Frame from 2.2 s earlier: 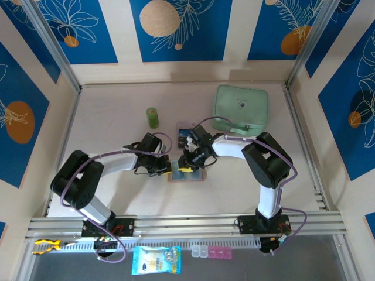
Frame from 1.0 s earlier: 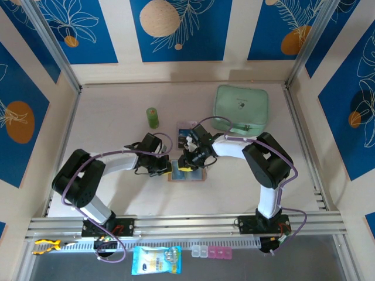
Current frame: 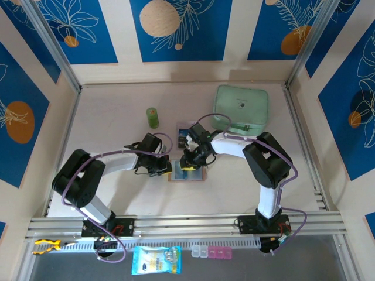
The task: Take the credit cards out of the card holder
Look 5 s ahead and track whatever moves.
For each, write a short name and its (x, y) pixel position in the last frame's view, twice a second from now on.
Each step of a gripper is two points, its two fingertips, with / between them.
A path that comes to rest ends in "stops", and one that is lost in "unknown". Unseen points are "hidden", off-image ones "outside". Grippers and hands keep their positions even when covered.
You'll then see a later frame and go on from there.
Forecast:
blue credit card: (181, 170) (181, 170) (181, 170) (181, 170) (181, 170) (184, 170) (187, 170) (190, 170) stops
robot's left gripper: (170, 171)/(170, 171) (172, 167)/(173, 167) (174, 170)/(174, 170) (174, 171)/(174, 171) (174, 171)/(174, 171) (174, 171)/(174, 171) (174, 171)/(174, 171) (174, 171)/(174, 171) (179, 171)/(179, 171) (180, 172)/(180, 172) (175, 172)/(176, 171)
robot's right gripper: (183, 168)/(186, 168) (183, 165)/(187, 165) (185, 166)/(189, 167) (186, 168)/(189, 169) (184, 168)/(187, 169) (187, 168)/(188, 169) (194, 168)/(195, 168) stops

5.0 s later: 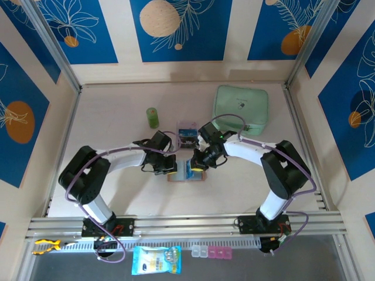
blue credit card: (192, 169) (196, 161) (198, 145) (195, 136) (192, 133) stops
robot's left gripper: (175, 172)/(176, 171) (171, 167)/(171, 167) (160, 165)/(161, 164) (157, 165)/(158, 165) (155, 166)/(156, 165) (154, 166)/(155, 166) (154, 166)/(155, 166) (153, 166)/(155, 165) (136, 160)/(154, 155) (109, 148)/(130, 147) (106, 140)/(126, 140)
robot's right gripper: (192, 169)/(194, 169) (197, 162)/(198, 162) (205, 147)/(205, 147) (200, 135)/(200, 134) (196, 130)/(196, 130) (195, 131)/(196, 130) (195, 128)/(195, 127) (195, 131)/(196, 127) (201, 136)/(206, 121) (217, 149)/(232, 137) (234, 143)/(253, 139)

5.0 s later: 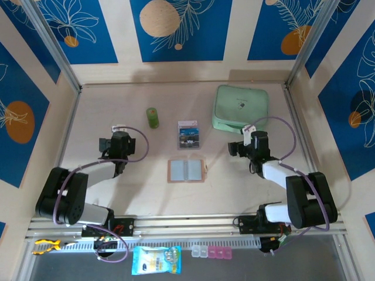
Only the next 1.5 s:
robot's left gripper: (105, 140)/(126, 140) (107, 134)/(128, 134) (111, 133)/(131, 134) (113, 132)/(133, 134)
robot's right gripper: (233, 143)/(253, 139) (238, 133)/(256, 132) (236, 131)/(255, 129) (236, 130)/(255, 129)

